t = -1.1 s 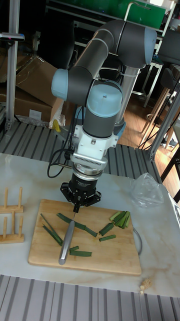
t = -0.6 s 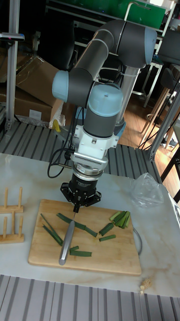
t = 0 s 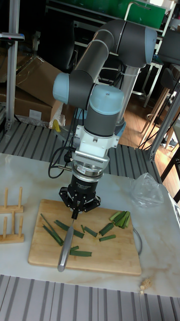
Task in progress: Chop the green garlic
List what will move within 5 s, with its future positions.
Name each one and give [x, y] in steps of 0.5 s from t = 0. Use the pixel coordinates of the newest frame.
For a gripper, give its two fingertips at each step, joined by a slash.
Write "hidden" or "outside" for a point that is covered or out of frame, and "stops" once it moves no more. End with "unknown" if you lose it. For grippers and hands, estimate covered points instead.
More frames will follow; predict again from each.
steel knife: [67, 243] [67, 244] [67, 247] [66, 249] [66, 246] [67, 244] [69, 241] [71, 238] [70, 237] [68, 236] [62, 234]
black robot gripper: [73, 218]/[75, 219] [73, 219]/[76, 219] [73, 220]/[75, 221] [72, 222]/[75, 223] [73, 220]/[75, 221] [73, 218]/[76, 219] [75, 215]/[77, 216] [77, 212]/[79, 213] [76, 211]/[78, 211] [73, 210]/[75, 210] [67, 208]/[70, 208]

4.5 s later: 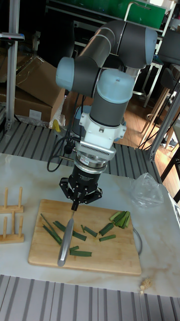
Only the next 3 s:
steel knife: [68, 236] [62, 234] [57, 232] [52, 229] [47, 226] [46, 224] [49, 220]
black robot gripper: [73, 210]/[75, 210] [67, 208]/[70, 208] [62, 206]/[65, 207] [59, 204]/[62, 205] [57, 201]/[60, 202] [57, 199]/[60, 200] [60, 195]/[62, 196]

